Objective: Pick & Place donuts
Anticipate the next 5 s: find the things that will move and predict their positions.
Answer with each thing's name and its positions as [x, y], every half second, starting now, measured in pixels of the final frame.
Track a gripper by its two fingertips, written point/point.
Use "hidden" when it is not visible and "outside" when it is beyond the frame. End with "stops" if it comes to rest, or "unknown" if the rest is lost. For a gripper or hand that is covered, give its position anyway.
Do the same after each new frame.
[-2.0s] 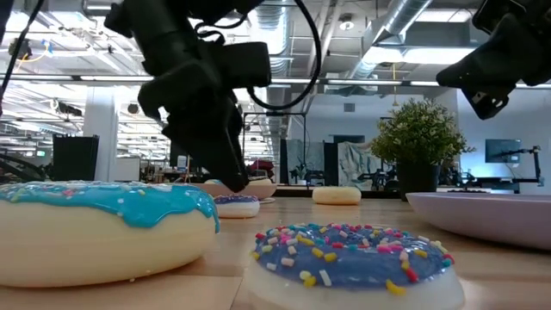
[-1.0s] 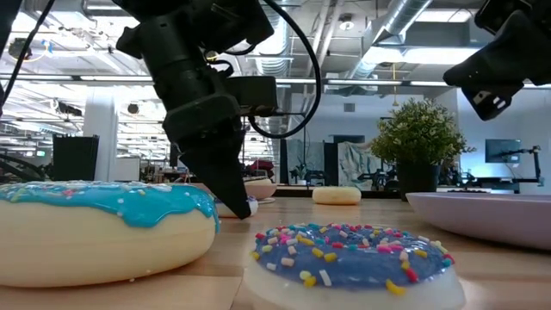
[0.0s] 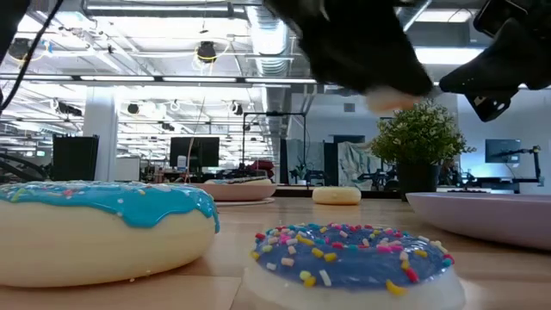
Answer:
purple sprinkled donut: [395, 95] [447, 136] [499, 178] [511, 190] stops
plain cream donut: [337, 195] [337, 195] [337, 195] [337, 195] [337, 195] [337, 195] [337, 195] [337, 195] [337, 195] [339, 189] [303, 150]
robot's left gripper: [417, 106]/[433, 98] [534, 171]/outside [518, 187]/outside [499, 178]/outside [351, 79]/[354, 68] [188, 110]/[182, 99] [152, 117]/[143, 100] [151, 116]/[140, 98] [149, 119]/[139, 104] stops
robot's right gripper: [441, 88]/[441, 88] [438, 88]/[438, 88] [438, 89]/[438, 89] [439, 89]/[439, 89] [439, 89]/[439, 89] [433, 82]/[433, 82] [325, 79]/[325, 79] [316, 150]/[323, 151] [318, 191]/[332, 188] [323, 204]/[334, 201] [304, 147]/[310, 148]

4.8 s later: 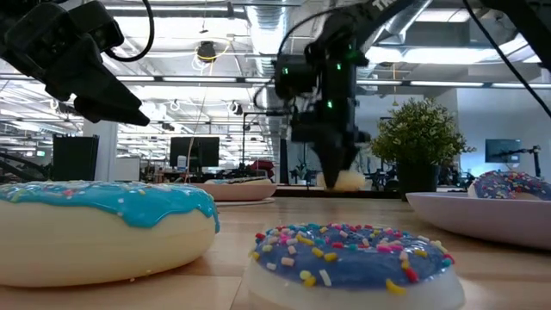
plain cream donut: [341, 181] [245, 103] [202, 151] [205, 164] [207, 172] [207, 175] stops
robot's left gripper: [149, 121]/[139, 106] [143, 120]/[130, 102] [130, 117]/[117, 101] [128, 121]/[117, 105] [128, 121]/[117, 105] [128, 121]/[117, 105] [128, 121]/[117, 105] [128, 121]/[117, 106] [127, 123]/[116, 106] [134, 105]/[124, 81] [131, 108]/[113, 95]
robot's right gripper: [331, 188]/[337, 187] [233, 102]/[239, 105] [190, 151]/[196, 153] [191, 171]/[197, 172] [185, 169]/[198, 172] [184, 170]/[201, 173] [201, 178]/[215, 178] [202, 158]/[216, 160] [229, 134]/[238, 137] [295, 111]/[295, 111] [388, 83]/[388, 83]

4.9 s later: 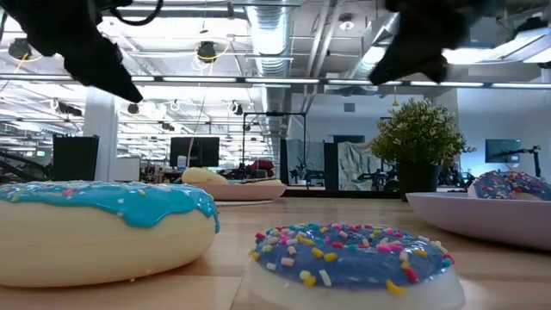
plain cream donut: hidden hidden hidden hidden hidden [50, 33] [140, 77] [232, 139] [244, 161] [244, 167] [244, 171]
robot's left gripper: [141, 99]/[128, 83] [19, 128]/outside outside outside outside outside [173, 104]/[177, 98] [230, 149]/[234, 148] [243, 165]/[248, 164] [241, 173]/[246, 172] [238, 175]/[243, 174]
robot's right gripper: [370, 85]/[370, 85] [412, 100]/[412, 100] [413, 106]/[413, 106] [413, 105]/[413, 106] [413, 105]/[413, 105] [413, 105]/[413, 105] [410, 107]/[410, 107] [412, 109]/[412, 109] stops

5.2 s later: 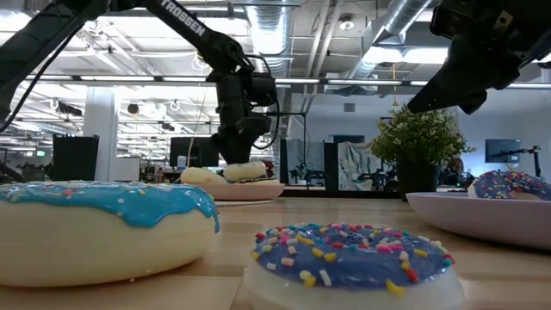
robot's left gripper: [237, 175]/[244, 174] [234, 176]/[244, 174] [233, 152]/[243, 150] [231, 115]/[234, 117] [188, 110]/[188, 109] [169, 118]/[169, 117] stops
robot's right gripper: [411, 111]/[411, 111] [411, 111]/[411, 112] [411, 112]/[411, 112] [413, 114]/[413, 114] [402, 106]/[402, 106] [524, 98]/[524, 98] outside outside outside outside outside

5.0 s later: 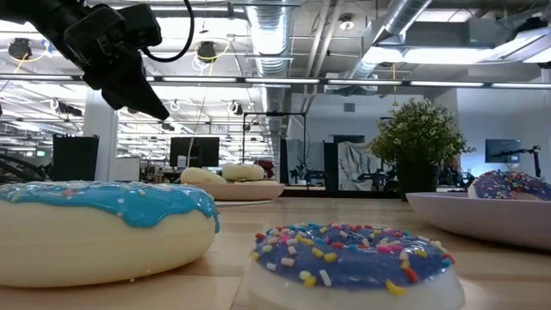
robot's left gripper: [168, 117]/[168, 117] [168, 117]/[168, 117] [168, 117]/[168, 117] [168, 117]/[168, 117] [168, 117]/[168, 117] [169, 117]/[169, 117] [168, 117]/[168, 117] [168, 117]/[168, 117] [166, 121]/[166, 115] [168, 111]/[167, 100] [93, 141]/[91, 138]
robot's right gripper: outside outside outside outside outside outside [533, 216]/[528, 207] outside/[542, 184] [495, 74]/[471, 88] [466, 85]/[457, 103] [466, 94]/[460, 114]

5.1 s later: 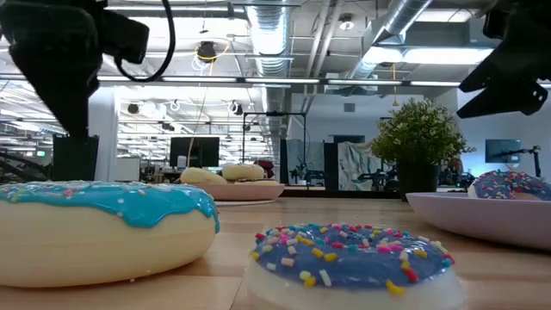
small pale donut: hidden hidden hidden hidden hidden hidden [283, 121] [404, 140] [428, 160] [451, 179] [465, 190]
robot's left gripper: [84, 147]/[82, 146] [70, 151]/[73, 149] [80, 152]/[87, 144] [14, 232]/[10, 248] [5, 233]/[3, 246] [67, 187]/[71, 192] [324, 89]/[344, 65] [441, 164]/[474, 156] [455, 171]/[504, 157] [348, 109]/[359, 101] [214, 109]/[214, 107]
robot's right gripper: [461, 91]/[458, 115] [452, 127]/[453, 141] [451, 132]/[453, 144] [454, 134]/[455, 146] [453, 133]/[454, 146] [452, 132]/[454, 145] [452, 132]/[454, 145] [453, 132]/[454, 145] [454, 134]/[455, 146] [448, 134]/[451, 146] [427, 134]/[437, 146]

